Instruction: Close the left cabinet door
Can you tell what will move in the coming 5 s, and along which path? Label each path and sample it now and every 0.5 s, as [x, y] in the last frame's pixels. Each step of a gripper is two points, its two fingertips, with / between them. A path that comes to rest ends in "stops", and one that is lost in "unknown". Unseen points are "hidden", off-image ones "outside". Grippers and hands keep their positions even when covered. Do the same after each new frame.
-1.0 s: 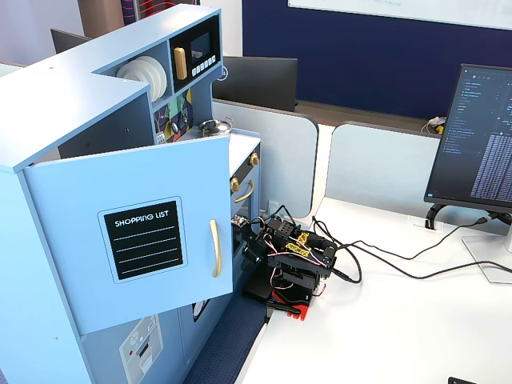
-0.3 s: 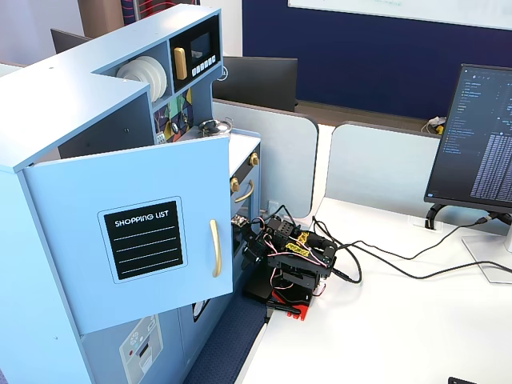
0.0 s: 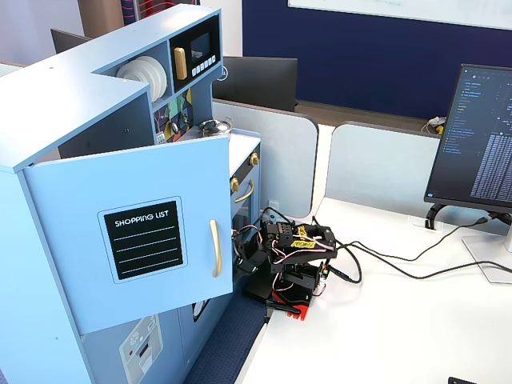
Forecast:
light blue cabinet door with shopping list: [139, 232] [139, 232] [139, 232] [139, 232] [139, 231] [134, 228] [124, 221] [114, 213] [107, 209] [102, 207] [102, 207]
black robot gripper: [227, 281]/[231, 284] [231, 311]/[239, 316] [246, 318]/[258, 321] [237, 319]/[248, 323] [227, 320]/[238, 324] [212, 312]/[222, 317] [188, 289]/[196, 296] [165, 267]/[170, 275] [153, 253]/[156, 262] [152, 247]/[155, 256] [175, 252]/[177, 259]

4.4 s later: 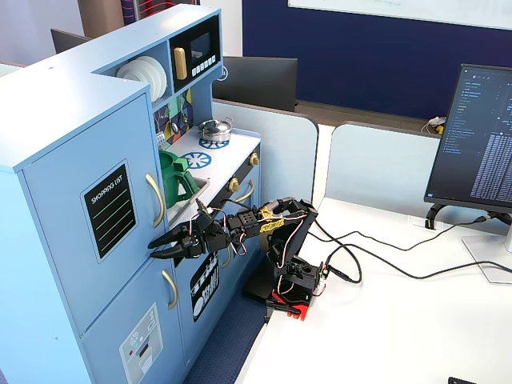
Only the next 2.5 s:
black robot gripper: [148, 246]/[150, 255] [170, 251]/[173, 258] [192, 256]/[195, 261] [220, 263]/[222, 266] [233, 268]/[235, 270] [241, 270]/[242, 272]

